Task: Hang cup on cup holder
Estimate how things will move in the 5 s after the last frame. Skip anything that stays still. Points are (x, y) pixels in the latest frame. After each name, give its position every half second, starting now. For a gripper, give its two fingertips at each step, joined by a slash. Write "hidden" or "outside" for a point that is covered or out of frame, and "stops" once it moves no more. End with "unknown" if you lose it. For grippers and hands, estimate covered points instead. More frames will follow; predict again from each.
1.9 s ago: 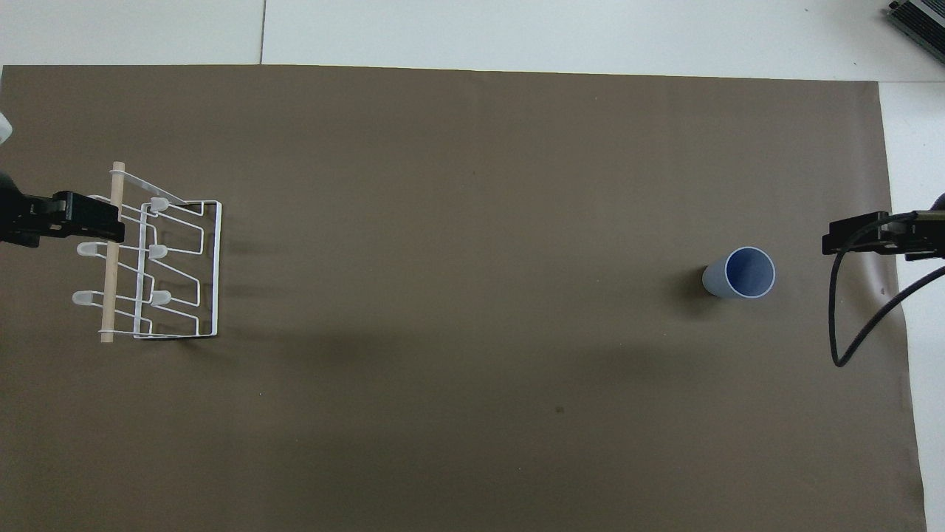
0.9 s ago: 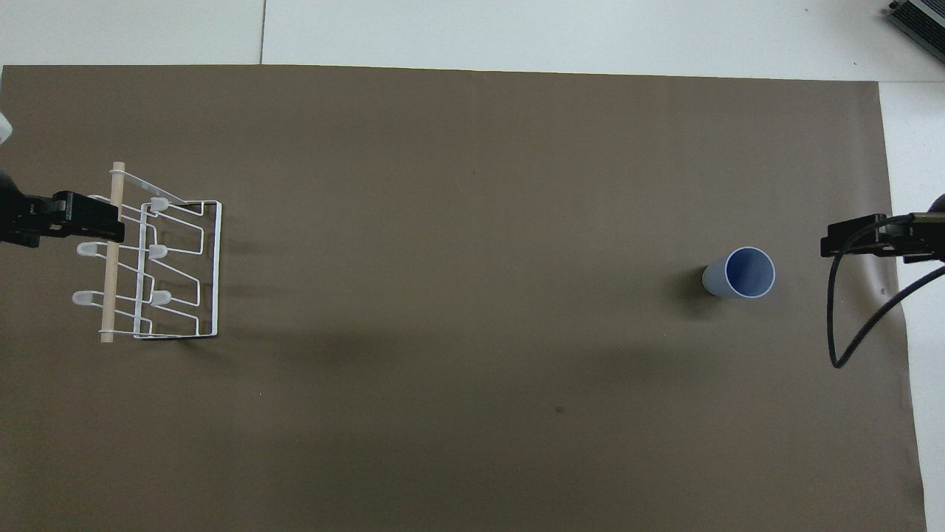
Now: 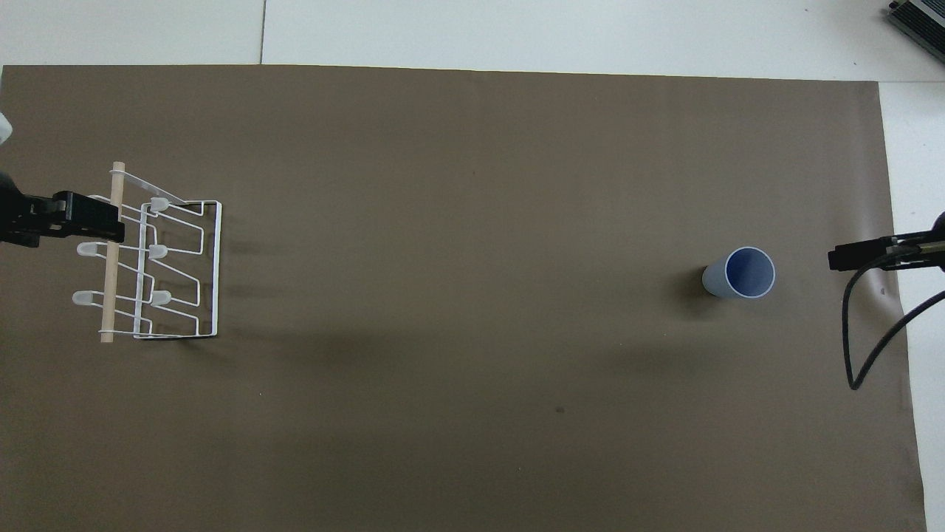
robot's left gripper: (114, 232)/(33, 237) (114, 232)/(33, 237) (114, 232)/(33, 237) (114, 232)/(33, 237) (114, 232)/(33, 237) (114, 232)/(33, 237) (114, 232)/(33, 237) (114, 232)/(33, 237) (114, 232)/(33, 237) (114, 231)/(33, 237) (125, 212)/(58, 240)
robot's right gripper: (909, 254)/(835, 260) (876, 255)/(806, 252) (806, 253)/(745, 252) (768, 256)/(712, 256) (751, 262)/(695, 264) (745, 272)/(691, 274) (742, 275)/(690, 277) (726, 276)/(691, 278) (710, 277)/(700, 278) stops

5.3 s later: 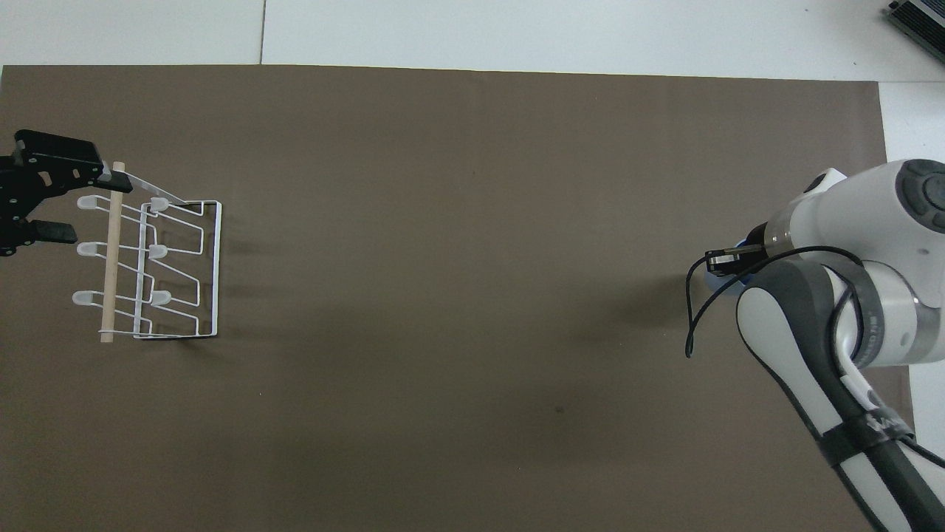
blue plastic cup: (741, 266) (739, 245) (700, 246) (616, 258) (510, 255) (417, 268) (365, 279) (359, 280) stops
robot's left gripper: (121, 182)/(70, 231) (143, 139)/(119, 217) (160, 118)/(166, 210) (202, 134)/(210, 227) (290, 189)/(288, 279) (331, 223)/(326, 311) (338, 233)/(332, 322) (335, 231)/(330, 321) (337, 243)/(334, 314) stops
robot's right gripper: (721, 268)/(718, 268) (719, 247)/(715, 247) (682, 246)/(678, 247) (604, 260)/(600, 260) (499, 256)/(496, 257) (406, 267)/(401, 267) (348, 281)/(343, 281) stops

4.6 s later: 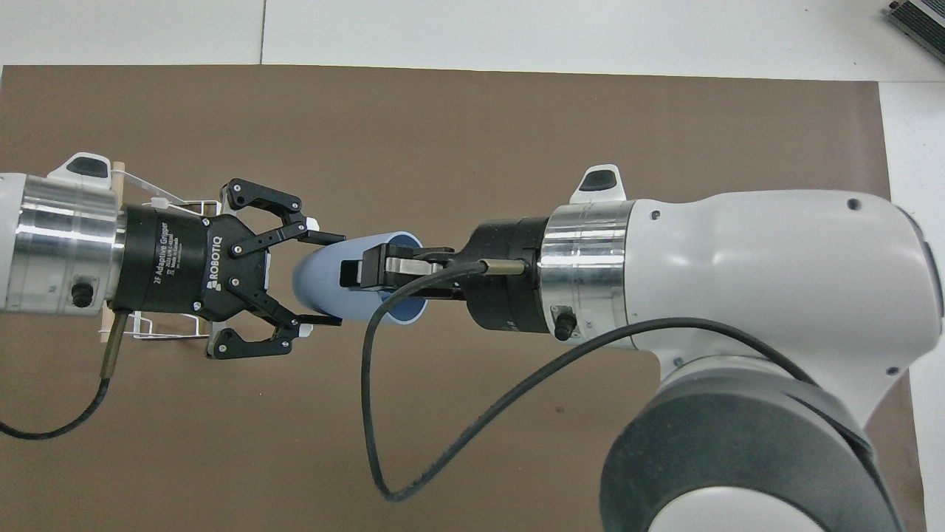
blue plastic cup: (360, 278) (354, 282) (347, 286) (296, 293) (199, 262) (139, 222) (86, 186) (102, 197) (123, 202) (132, 203) (135, 203)
robot's left gripper: (337, 243)/(334, 314) (332, 246)/(328, 316) (325, 248)/(321, 317) (278, 255)/(271, 319) (180, 221)/(166, 281) (78, 169)/(52, 225) (61, 142)/(26, 188) (84, 157)/(44, 198) (104, 161)/(64, 200) (118, 164)/(79, 202) (119, 163)/(79, 200)
robot's right gripper: (350, 274)/(346, 274) (352, 278)/(341, 276) (388, 280)/(323, 269) (395, 280)/(322, 268) (438, 255)/(364, 259) (525, 205)/(453, 225) (627, 170)/(559, 198) (718, 188)/(646, 217) (827, 219)/(749, 238) (866, 235)/(790, 247) (863, 249)/(788, 260)

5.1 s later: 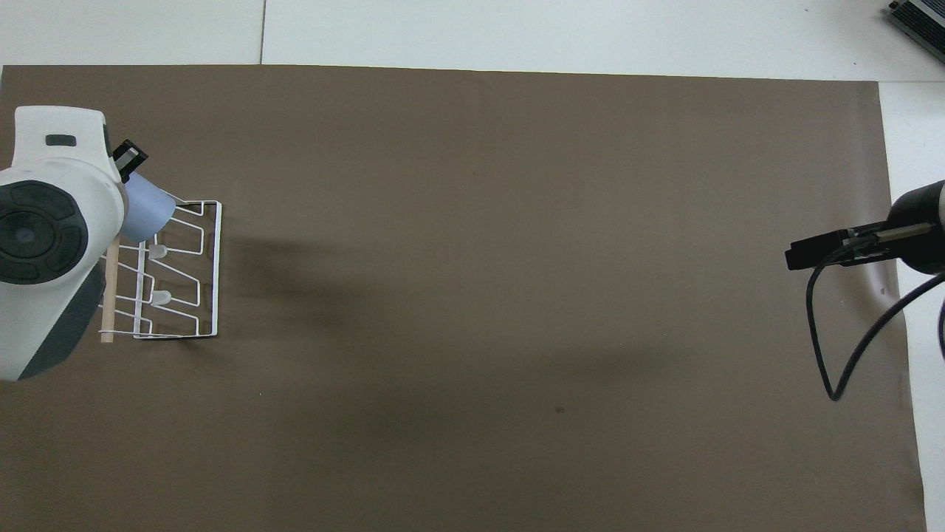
blue plastic cup: (134, 202) (128, 199) (133, 202) (135, 203) (136, 199) (145, 198) (159, 205) (175, 208) stops
robot's left gripper: (118, 163)/(78, 200) (109, 159)/(67, 196) (117, 162)/(76, 198) (117, 164)/(75, 200) (112, 151)/(74, 190) (116, 149)/(79, 187) (137, 161)/(100, 198) (150, 163)/(102, 209) (162, 159)/(114, 206) (146, 153)/(92, 200) (118, 219)/(44, 246)
robot's right gripper: (868, 249)/(792, 259) (902, 254)/(825, 247) stops

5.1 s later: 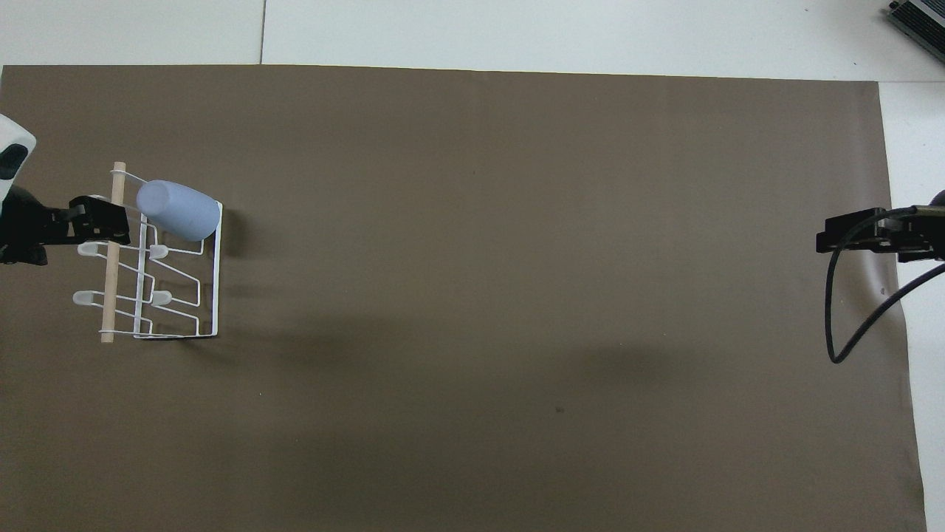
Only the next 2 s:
robot's left gripper: (118, 237)/(39, 256) (108, 263)/(25, 267) (108, 262)/(25, 265) (111, 251)/(28, 254) (111, 240)/(27, 247)

